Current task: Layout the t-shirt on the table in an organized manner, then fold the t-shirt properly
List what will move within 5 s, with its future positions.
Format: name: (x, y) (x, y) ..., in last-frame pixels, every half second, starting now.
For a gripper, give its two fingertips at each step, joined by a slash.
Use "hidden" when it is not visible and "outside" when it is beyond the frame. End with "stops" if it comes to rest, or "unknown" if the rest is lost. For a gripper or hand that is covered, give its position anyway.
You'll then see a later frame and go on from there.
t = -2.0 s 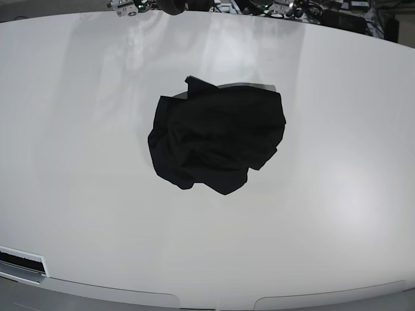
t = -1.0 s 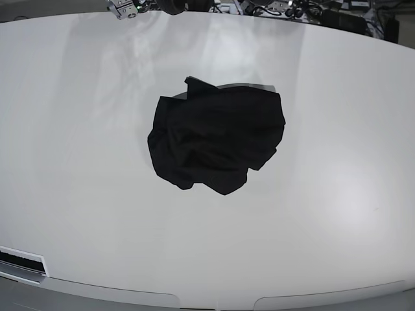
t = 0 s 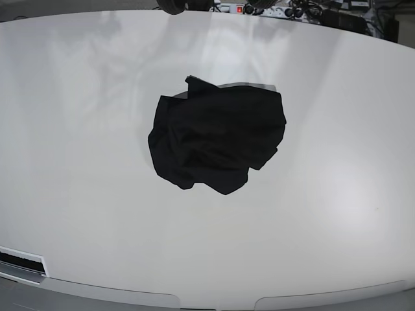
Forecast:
black t-shirt: (215, 134) (215, 134) (216, 134) (217, 134) (226, 150) (230, 165) (206, 167) (165, 161) (165, 161) (162, 163) (159, 167)
robot's left gripper: outside (307, 80)/(306, 80) (317, 123)/(317, 123) (321, 128)/(313, 124) (321, 128)/(313, 124) (321, 127)/(313, 123) (325, 126)/(317, 122) (323, 130)/(315, 126) (300, 152)/(276, 138) (261, 154)/(259, 153) (255, 175)/(253, 174)
robot's right gripper: outside (151, 45)/(150, 46) (184, 113)/(172, 124) (199, 122)/(196, 124) (198, 220)/(194, 225) (216, 224)/(212, 229) (149, 240)/(145, 242) (127, 202)/(95, 213) (159, 181)/(128, 204) (177, 134)/(150, 162) (189, 100)/(162, 120)

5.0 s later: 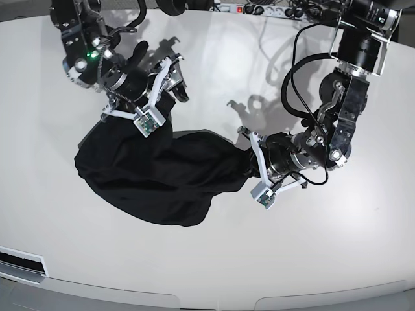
black t-shirt: (159, 167) (168, 174) (205, 194) (217, 186) (214, 180) (213, 172) (214, 170) (214, 170) (215, 170) stops
robot's left gripper: (255, 175)/(253, 174) (276, 198)/(275, 197) (349, 229)/(348, 228) (352, 232)/(350, 231) (363, 237)/(338, 221) (368, 240)/(341, 226) (340, 222)/(318, 200) (313, 183)/(293, 161) (298, 167)/(279, 146) (234, 117)/(212, 98) (212, 125)/(184, 114)
robot's right gripper: (189, 100)/(162, 120) (150, 143)/(149, 144) (110, 214)/(108, 215) (97, 199)/(70, 212) (154, 130)/(133, 148) (235, 93)/(222, 107) (295, 103)/(292, 111) (139, 148)/(117, 164) (135, 129)/(118, 138) (125, 149)/(122, 150) (126, 147)/(123, 149)

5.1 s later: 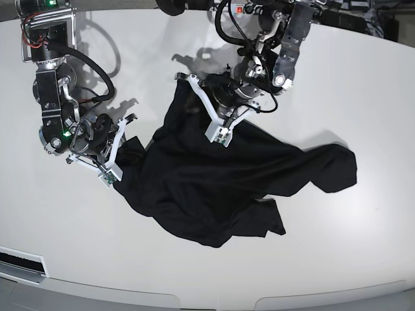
black t-shirt: (218, 170) (225, 174) (220, 184) (195, 193) (188, 194) (191, 193) (191, 193) (191, 193) (191, 193) (191, 193) (192, 201)
robot's left gripper: (208, 118)/(201, 116) (234, 146)/(233, 146) (354, 205)/(353, 204) outside (342, 201)/(342, 201) (277, 164)/(256, 146) (239, 176)/(228, 168) (239, 233)/(239, 233) (241, 176)/(225, 164) (225, 164)/(224, 163) (226, 235)/(225, 234)
robot's right gripper: (126, 148)/(123, 149) (95, 192)/(92, 194) (75, 224)/(73, 226) (36, 261)/(33, 263) (57, 237)/(55, 239) (64, 234)/(62, 236) (64, 234)/(61, 236) (64, 234)/(61, 236) (68, 226)/(65, 228) stops

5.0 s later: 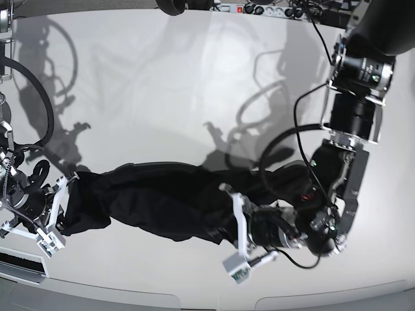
black t-shirt: (191, 199) (197, 234) (186, 278) (157, 267) (166, 228) (175, 188) (185, 157) (197, 141) (204, 130) stops
robot's left gripper: (220, 229)/(219, 228) outside outside outside (266, 156)/(265, 155) (317, 161)/(317, 160) (366, 118)/(365, 116) (379, 124)/(375, 100) (353, 188)/(352, 188) (316, 160)/(315, 160) (338, 137)/(338, 137)
robot's right gripper: (67, 227)/(64, 228) (41, 272)/(38, 274) outside (33, 282)/(31, 284) (85, 116)/(84, 118) (90, 67)/(89, 69) (70, 56)/(69, 58) (87, 58)/(77, 80) (101, 144)/(100, 145) (108, 140)/(107, 140) (88, 121)/(88, 121)

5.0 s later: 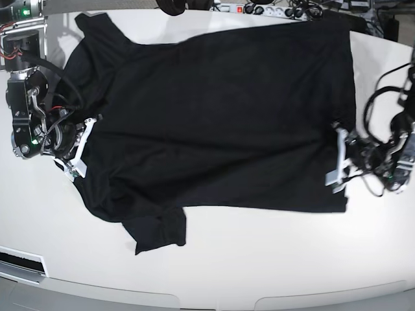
black t-shirt: (204, 127) (197, 124) (190, 121) (201, 121) (218, 123) (230, 125) (225, 126) (219, 127) (216, 128) stops
robot's left gripper: (343, 136)/(343, 136) (366, 150)/(366, 150) (299, 167)/(299, 167) (334, 157)/(333, 157) (360, 144)/(360, 143) (346, 148)/(346, 147) (345, 148)/(344, 148) (342, 155)/(342, 155) (340, 204)/(340, 204) (330, 207)/(330, 207) (339, 140)/(339, 139)
robot's right gripper: (86, 120)/(86, 120) (86, 119)/(85, 119) (95, 176)/(94, 176) (90, 181)/(83, 184) (132, 199)/(114, 206) (133, 212)/(115, 212) (124, 194)/(122, 194) (75, 206)/(73, 206) (82, 220)/(68, 219) (105, 235)/(104, 236) (121, 161)/(121, 161)

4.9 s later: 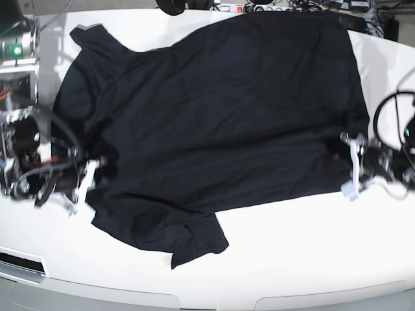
black t-shirt: (214, 128) (209, 129) (207, 138) (207, 138) (207, 138) (202, 137) stops
robot's left gripper: (334, 151)/(334, 151) (326, 146)/(326, 146) (351, 222)/(351, 221) (324, 188)/(324, 188) (307, 133)/(306, 133) (298, 93)/(298, 93) (346, 113)/(346, 113) (361, 59)/(361, 59) (341, 39)/(335, 43) (336, 34)/(329, 34) (365, 46)/(356, 47)
robot's right gripper: (119, 174)/(118, 174) (118, 160)/(117, 160) (112, 164)/(111, 164) (105, 137)/(105, 138) (102, 117)/(101, 117) (92, 104)/(91, 104) (104, 104)/(90, 111) (121, 106)/(107, 112) (131, 123)/(117, 132) (130, 129)/(116, 138) (130, 129)/(116, 139)

